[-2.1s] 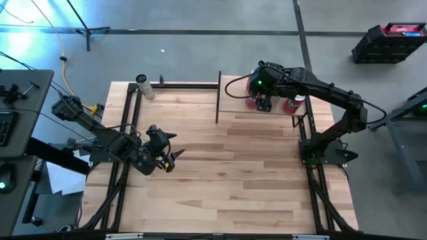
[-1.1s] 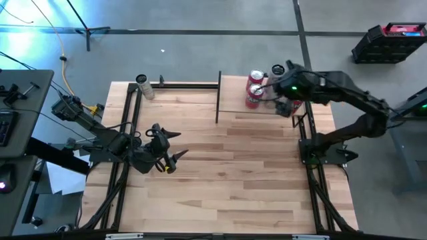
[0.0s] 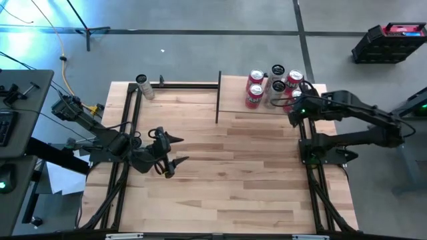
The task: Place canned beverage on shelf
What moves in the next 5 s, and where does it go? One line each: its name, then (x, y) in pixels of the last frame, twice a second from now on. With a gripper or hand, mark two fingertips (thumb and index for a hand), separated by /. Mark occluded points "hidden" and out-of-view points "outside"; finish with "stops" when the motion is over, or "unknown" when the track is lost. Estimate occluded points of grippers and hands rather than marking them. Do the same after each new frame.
robot's left gripper: (184, 140)/(189, 156) (184, 141)/(189, 157) (184, 141)/(189, 157) (185, 144)/(189, 160) (185, 146)/(188, 163) (183, 152)/(185, 170) (183, 152)/(184, 170) (183, 153)/(185, 171) (183, 157)/(183, 175) stops
robot's right gripper: (294, 114)/(308, 109) (291, 106)/(302, 103) (292, 104)/(302, 101) (291, 105)/(301, 102) (289, 109)/(302, 110) (284, 104)/(300, 106) (289, 101)/(305, 103) (288, 99)/(304, 100) stops

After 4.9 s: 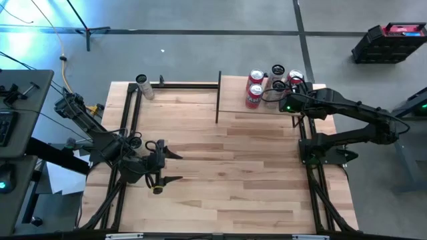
robot's left gripper: (183, 158)/(183, 177) (183, 158)/(183, 176) (171, 135)/(174, 153) (145, 130)/(151, 145) (151, 121)/(155, 136) (136, 116)/(145, 129) (131, 135)/(139, 147) (130, 133)/(139, 145) (132, 137)/(143, 147) stops
robot's right gripper: (288, 100)/(305, 99) (288, 98)/(305, 97) (280, 102)/(295, 96) (265, 123)/(277, 111) (257, 130)/(268, 117) (250, 133)/(260, 120) stops

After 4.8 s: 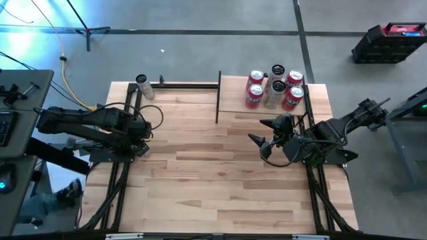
slim silver can with black top: (141, 148) (151, 139) (185, 141) (204, 143) (205, 149) stops
robot's left gripper: (133, 139)/(140, 148) (142, 133)/(147, 142) (177, 131)/(179, 142) (199, 135)/(200, 146) (201, 138)/(203, 150) (204, 141)/(205, 153) (204, 141)/(205, 155) (203, 139)/(204, 155) (196, 137)/(194, 155) (177, 112)/(180, 132) (177, 109)/(181, 129)
robot's right gripper: (249, 134)/(259, 121) (248, 137)/(258, 122) (240, 150)/(246, 132) (243, 161)/(249, 144) (243, 163)/(249, 147) (243, 163)/(249, 147) (243, 163)/(249, 147) (239, 161)/(247, 143) (228, 159)/(235, 139) (212, 159)/(216, 139) (205, 154)/(205, 135)

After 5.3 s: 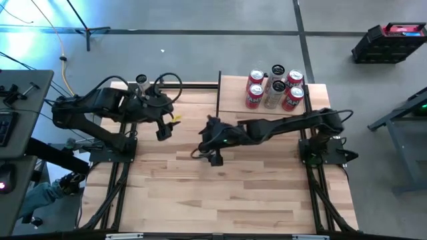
slim silver can with black top: (205, 151) (205, 151) (205, 151) (205, 151) (205, 151) (205, 151) (210, 139) (218, 119) (228, 90) (233, 77) (234, 76)
robot's left gripper: (173, 102)/(179, 120) (163, 99)/(171, 117) (160, 111)/(168, 127) (169, 122)/(176, 136) (170, 125)/(177, 139) (172, 129)/(178, 143) (171, 132)/(178, 146) stops
robot's right gripper: (200, 154)/(200, 134) (201, 156)/(200, 135) (201, 155)/(200, 135) (203, 156)/(203, 137) (203, 154)/(205, 136) (203, 157)/(204, 142) (204, 153)/(205, 141) (215, 124)/(216, 111) (228, 86)/(230, 74) (235, 75)/(238, 65) (234, 76)/(237, 65)

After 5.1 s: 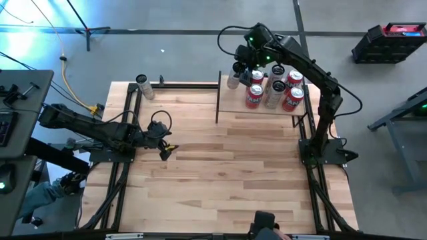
hand on the right: (257, 235)/(274, 229) (256, 234)/(274, 227) (254, 233)/(273, 226) (253, 232)/(273, 224) (253, 232)/(273, 223) (255, 234)/(274, 225) (267, 236)/(287, 230) (269, 235)/(290, 227) (268, 236)/(288, 229) (256, 239)/(272, 234) outside
robot's left gripper: (171, 134)/(178, 146) (172, 133)/(178, 146) (177, 132)/(182, 146) (179, 139)/(182, 153) (177, 116)/(184, 131) (177, 113)/(184, 128) (177, 110)/(184, 126) (177, 111)/(184, 126) (177, 111)/(184, 126) (175, 106)/(184, 121) (151, 75)/(164, 85)
robot's right gripper: (234, 75)/(237, 65) (235, 74)/(238, 64) (234, 75)/(238, 65) (234, 76)/(238, 66) (233, 74)/(237, 64) (231, 72)/(235, 60) (241, 77)/(244, 65) (243, 72)/(248, 60) (243, 70)/(248, 57) (226, 67)/(232, 54) (234, 93)/(236, 78)

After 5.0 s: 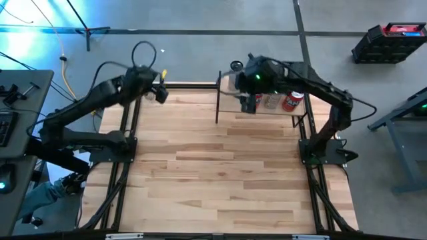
robot's left gripper: (151, 75)/(164, 85) (138, 65)/(151, 76) (130, 68)/(143, 79) (131, 70)/(144, 81) (136, 63)/(151, 68) (140, 69)/(155, 74) (139, 68)/(155, 70) (140, 79)/(157, 75) (141, 84)/(156, 78) (140, 85)/(154, 79) (139, 84)/(151, 77)
robot's right gripper: (234, 93)/(236, 78) (257, 110)/(262, 94) (259, 119)/(264, 103) (259, 122)/(264, 106) (259, 121)/(264, 105) (259, 122)/(264, 106) (259, 124)/(264, 108) (260, 123)/(264, 106) (260, 123)/(263, 107) (260, 124)/(263, 107) (260, 133)/(263, 117)

